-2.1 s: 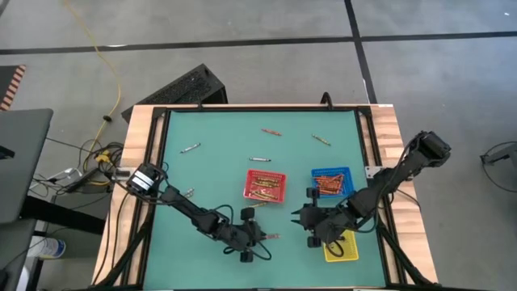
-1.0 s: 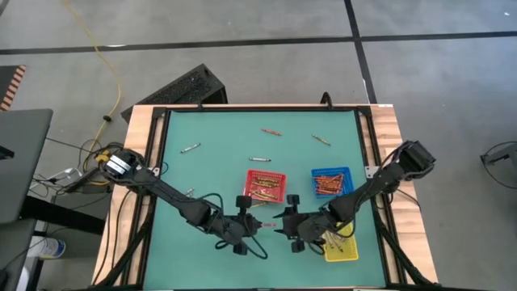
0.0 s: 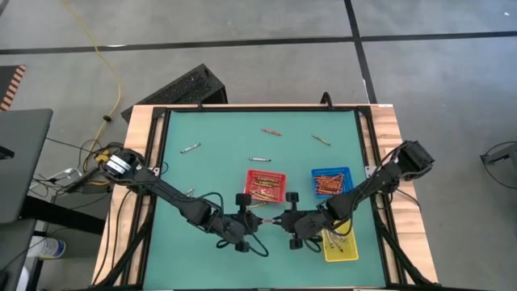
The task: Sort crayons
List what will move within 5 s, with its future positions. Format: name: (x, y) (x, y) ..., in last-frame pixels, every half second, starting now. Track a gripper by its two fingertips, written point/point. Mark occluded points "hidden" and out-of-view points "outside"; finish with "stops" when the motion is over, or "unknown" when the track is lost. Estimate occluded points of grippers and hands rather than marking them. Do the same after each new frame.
orange crayon: (267, 221) (288, 212) (322, 185) (329, 179) (328, 182) stops
white crayon: (184, 199) hidden hidden (184, 199) (184, 199) (184, 199) (184, 199) (184, 199) (188, 197) hidden (268, 205)
yellow crayon: (185, 195) (185, 195) (185, 195) (185, 195) (183, 197) (181, 199) (180, 200) (180, 200) (186, 204) (210, 218) (228, 230)
robot's left gripper: (263, 221)/(263, 222) (259, 213)/(259, 223) (243, 198)/(245, 208) (240, 195)/(242, 205) (225, 187)/(228, 197) (208, 176)/(213, 184) (194, 186)/(200, 192) (190, 185)/(196, 191) (195, 190)/(195, 191) (243, 171)/(243, 172) (268, 199)/(268, 200)
robot's right gripper: (274, 221)/(273, 220) (296, 213)/(296, 212) (332, 188)/(332, 188) (339, 188)/(339, 187) (341, 183)/(343, 178) (333, 185)/(334, 179) (316, 193)/(316, 187) (313, 201)/(313, 194) (312, 204)/(313, 198) (302, 211)/(302, 204) (287, 219)/(288, 212)

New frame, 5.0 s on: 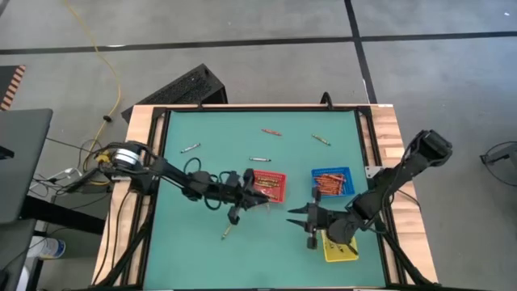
white crayon: (268, 205) (275, 204) (278, 203) (279, 202) hidden (329, 217) (332, 225) (336, 232) stops
yellow crayon: (228, 230) (240, 237) (250, 243) (258, 247) stops
robot's left gripper: (268, 199)/(268, 200) (275, 205)/(275, 205) (277, 195)/(277, 196) (278, 197)/(278, 199) (269, 191)/(269, 200) (264, 187)/(265, 196) (264, 187)/(265, 196) (245, 156)/(248, 165) (204, 139)/(210, 144) (194, 139)/(199, 144) (192, 147)/(197, 153)
robot's right gripper: (287, 219)/(288, 212) (276, 215)/(276, 200) (272, 209)/(273, 197) (275, 203)/(275, 202) (314, 197)/(314, 196) (330, 225)/(330, 225) (335, 236)/(337, 234) (339, 239)/(340, 236) (336, 237)/(336, 233) stops

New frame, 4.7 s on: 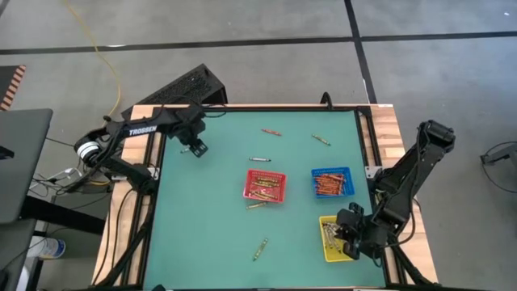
robot's left gripper: (194, 141)/(199, 146) (192, 149)/(197, 154) (193, 150)/(199, 155) (197, 151)/(201, 154) (200, 152)/(203, 154) (225, 141)/(225, 141) (250, 153)/(250, 153) (247, 149)/(247, 149) (258, 153)/(258, 153) (293, 177)/(293, 178) (309, 209)/(309, 210)
robot's right gripper: (336, 237)/(336, 233) (326, 231)/(326, 227) (318, 220)/(316, 215) (308, 186)/(307, 182) (307, 182)/(306, 178) (306, 180)/(305, 176) (307, 182)/(306, 178) (307, 183)/(306, 179) (307, 182)/(306, 178) (310, 188)/(309, 184) (319, 171)/(319, 168)

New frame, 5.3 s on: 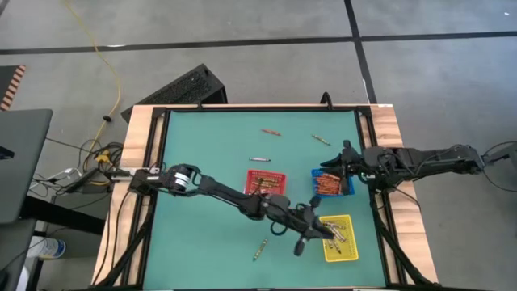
robot's left gripper: (334, 236)/(334, 236) (341, 236)/(341, 236) (341, 239)/(341, 239) (341, 239)/(339, 242) (335, 216)/(332, 225) (272, 188)/(272, 196) (268, 236)/(269, 244) (262, 237)/(267, 249) (257, 239)/(260, 251) (261, 238)/(261, 239) (274, 187)/(274, 187)
robot's right gripper: (320, 169)/(321, 165) (321, 169)/(321, 165) (321, 169)/(321, 165) (321, 168)/(321, 164) (321, 168)/(322, 165) (322, 169)/(322, 166) (323, 178)/(323, 174) (323, 180)/(323, 176) (323, 183)/(323, 179) (323, 183)/(323, 179) (317, 183)/(317, 179)

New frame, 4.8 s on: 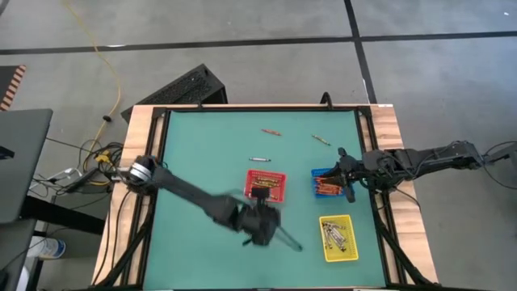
yellow crayon: (322, 140) (322, 140) (322, 140) (322, 140) (322, 140) (322, 140) (322, 140) (322, 140) (312, 137) (284, 166) (272, 177)
robot's left gripper: (276, 209)/(276, 210) (270, 187)/(270, 187) (268, 188)/(268, 189) (265, 165)/(264, 174) (256, 138)/(257, 146) (240, 114)/(242, 121) (229, 96)/(232, 103) (227, 94)/(231, 100) (226, 92)/(230, 98) (214, 93)/(217, 98) (218, 120)/(220, 124)
robot's right gripper: (320, 182)/(320, 178) (315, 184)/(314, 180) (315, 185)/(314, 181) (307, 159)/(308, 156) (309, 135)/(311, 133) (319, 138)/(321, 136) (320, 139)/(322, 137) (320, 142)/(321, 141) (308, 138)/(309, 138) (276, 167)/(276, 167) (262, 182)/(262, 182)

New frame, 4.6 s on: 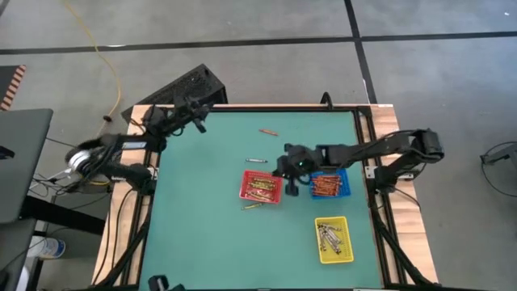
yellow crayon: (277, 174) (270, 178) (263, 182) (258, 185) stops
orange crayon: (268, 132) (268, 132) (268, 132) (268, 132) (268, 132) (268, 132) (268, 132) (271, 125) (288, 144) (310, 171) (322, 184)
robot's left gripper: (212, 97)/(214, 101) (219, 125)/(222, 129) (221, 127)/(223, 132) (221, 127)/(223, 132) (222, 130)/(224, 135) stops
robot's right gripper: (273, 174)/(273, 174) (262, 183)/(262, 183) (260, 184)/(260, 183) (265, 185)/(265, 180) (266, 144)/(267, 140) (272, 131)/(273, 128) (273, 136)/(274, 133) (275, 134)/(275, 133) (289, 139)/(289, 139) (317, 180)/(317, 180) (332, 187)/(332, 186)

